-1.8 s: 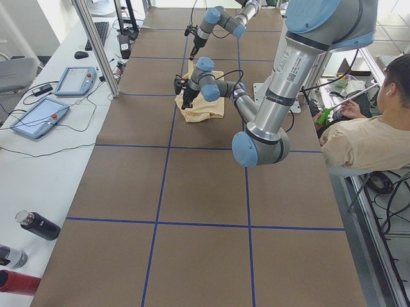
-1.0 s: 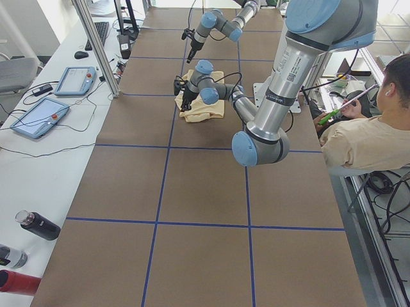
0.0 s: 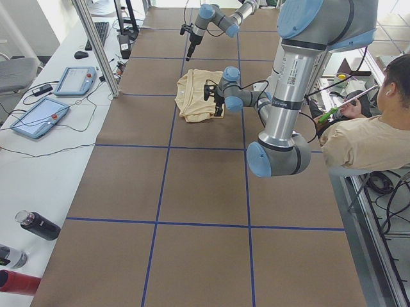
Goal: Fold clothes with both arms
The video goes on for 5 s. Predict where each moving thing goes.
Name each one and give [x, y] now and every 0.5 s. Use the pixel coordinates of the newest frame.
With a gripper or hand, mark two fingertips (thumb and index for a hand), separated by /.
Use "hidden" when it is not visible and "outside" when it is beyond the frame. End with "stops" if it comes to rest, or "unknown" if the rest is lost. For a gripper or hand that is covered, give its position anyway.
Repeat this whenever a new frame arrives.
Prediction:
pale yellow shirt: [201, 96] [201, 96] [201, 96] [200, 96] [198, 96] [193, 100] [182, 110] [180, 112] stops
hand on the right: [355, 100]/[345, 102] [350, 103]/[341, 105] [345, 105]/[336, 107] [345, 105]/[337, 107] [352, 102]/[341, 105] [357, 94]/[347, 98] [358, 84]/[354, 87] [357, 90]/[351, 89] [357, 94]/[349, 91] stops
robot's left gripper: [216, 116]/[216, 103] [221, 116]/[220, 106] [221, 117]/[220, 108] [220, 113]/[220, 112] [212, 114]/[212, 114] [181, 127]/[181, 126] [149, 122]/[149, 121] [136, 123]/[138, 120] [134, 133]/[141, 121] stops
robot's right gripper: [187, 61]/[190, 54] [187, 61]/[190, 54] [187, 61]/[190, 54] [187, 61]/[190, 54] [187, 61]/[190, 54] [187, 61]/[190, 54] [187, 61]/[190, 54] [187, 63]/[189, 56] [184, 76]/[189, 70] [189, 92]/[194, 86] [193, 96]/[196, 92]

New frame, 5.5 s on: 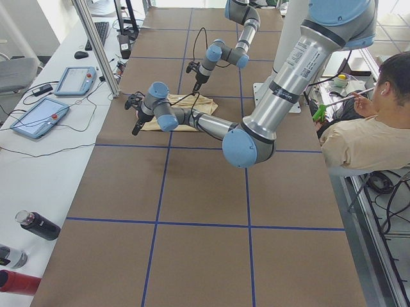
pale yellow shirt: [179, 113] [179, 113] [183, 109] [189, 102] stops
robot's right gripper: [193, 96]/[195, 93] [194, 94]/[195, 94] [204, 81]/[204, 81] [210, 80]/[210, 79] [202, 84]/[204, 76] [196, 92]/[198, 81] [196, 94]/[198, 83] [196, 93]/[197, 82] [197, 86]/[197, 74] [200, 76]/[199, 64] [201, 76]/[201, 66]

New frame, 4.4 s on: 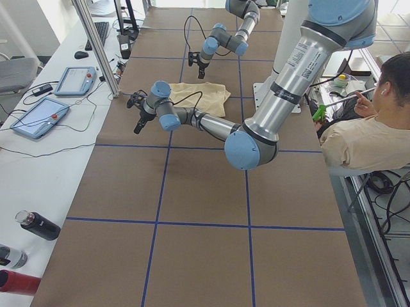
hand on the right: [360, 98]/[356, 92] [360, 98]/[356, 92] [360, 98]/[357, 92] [360, 99]/[357, 94] [361, 100]/[357, 96] [361, 101]/[357, 98] [362, 101]/[358, 99] [363, 101]/[358, 100] [361, 102]/[356, 101] [359, 102]/[354, 101] [357, 102]/[352, 102]
robot's left gripper: [136, 133]/[144, 121] [137, 130]/[144, 119] [160, 118]/[165, 105] [198, 113]/[199, 99] [213, 115]/[212, 103] [214, 117]/[214, 106] [218, 117]/[217, 106] [221, 116]/[220, 107] [221, 116]/[220, 108] [220, 113]/[220, 111] [220, 111]/[220, 111]
robot's right gripper: [200, 77]/[199, 65] [201, 76]/[201, 65] [204, 73]/[204, 65] [204, 73]/[205, 65] [204, 73]/[205, 65] [204, 73]/[205, 65] [204, 73]/[205, 65] [204, 73]/[205, 65] [204, 73]/[205, 65] [204, 73]/[205, 65] [207, 76]/[208, 68]

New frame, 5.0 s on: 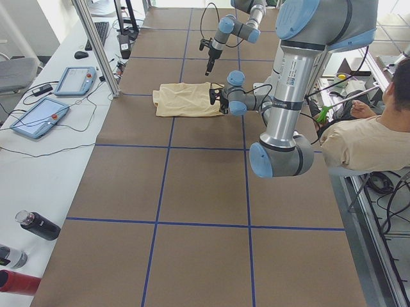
hand on the right: [357, 102]/[352, 102] [353, 103]/[349, 103] [350, 103]/[345, 105] [347, 103]/[342, 106] stops
robot's right gripper: [206, 75]/[208, 68] [210, 84]/[212, 78] [211, 86]/[212, 82] [210, 87]/[212, 83] [210, 86]/[211, 84] [211, 86]/[212, 84] stops

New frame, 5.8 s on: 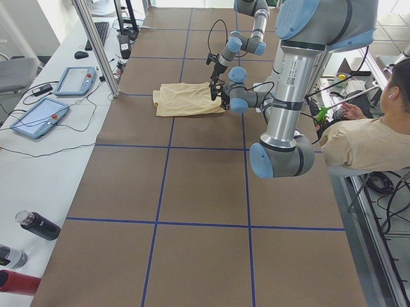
pale yellow shirt: [190, 99] [190, 99] [190, 99] [191, 99] [193, 98] [195, 97] [197, 97] [199, 98] [199, 98] [195, 99] [194, 100]
robot's left gripper: [221, 106]/[221, 106] [222, 107]/[221, 106] [222, 106]/[222, 106] [222, 106]/[222, 106] [222, 105]/[222, 105] [225, 100]/[225, 100] [242, 93]/[242, 93] [229, 90]/[229, 90] [198, 95]/[198, 95] [185, 104]/[185, 103] [183, 109]/[183, 105]
robot's right gripper: [210, 87]/[211, 79] [210, 87]/[211, 83] [210, 87]/[210, 84] [210, 86]/[210, 84] [210, 85]/[210, 85] [216, 80]/[216, 80] [229, 71]/[229, 71] [222, 71]/[222, 71] [204, 71]/[204, 71] [190, 74]/[190, 74] [184, 79]/[184, 78]

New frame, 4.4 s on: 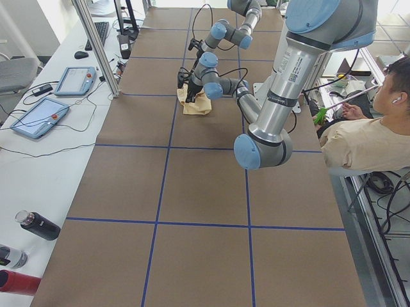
hand on the left: outside outside outside outside outside outside outside [331, 111]/[337, 113] [333, 103]/[335, 103] [335, 96]/[332, 94] outside
hand on the right: [346, 104]/[341, 106] [346, 104]/[341, 106] [346, 104]/[342, 106] [347, 104]/[342, 106] [347, 104]/[342, 106] [347, 104]/[342, 106] [347, 102]/[342, 105] [347, 99]/[343, 102] [346, 91]/[341, 93] [345, 85]/[340, 86] outside
robot's left gripper: [187, 102]/[187, 102] [183, 108]/[183, 106] [179, 110]/[181, 99] [177, 112]/[181, 100] [177, 112]/[181, 100] [177, 112]/[181, 100] [177, 112]/[180, 99] [177, 111]/[180, 99] [177, 110]/[182, 97] [167, 117]/[177, 106] [154, 148]/[168, 135]
robot's right gripper: [192, 73]/[192, 73] [184, 79]/[185, 78] [183, 80]/[185, 74] [193, 87]/[195, 79] [200, 94]/[200, 87] [196, 90]/[196, 89] [184, 82]/[184, 82] [169, 85]/[170, 80] [165, 79]/[167, 71] [170, 49]/[170, 42] [181, 20]/[180, 14]

